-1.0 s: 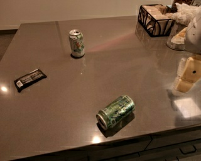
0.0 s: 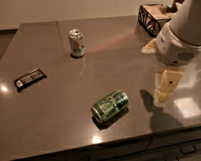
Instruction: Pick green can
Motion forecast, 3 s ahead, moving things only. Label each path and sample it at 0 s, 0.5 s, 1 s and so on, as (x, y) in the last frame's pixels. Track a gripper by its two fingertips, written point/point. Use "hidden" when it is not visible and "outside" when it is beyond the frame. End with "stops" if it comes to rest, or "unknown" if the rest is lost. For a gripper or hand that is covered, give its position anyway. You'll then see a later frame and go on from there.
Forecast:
green can: (110, 106) (111, 107) (114, 110) (115, 109) (113, 100) (111, 88) (109, 73)
robot gripper: (159, 105)/(142, 51) (138, 120)/(114, 66) (126, 127)/(101, 81) (120, 125)/(98, 89) (115, 114)/(100, 88) (111, 101)/(100, 82) (108, 85)/(97, 64)

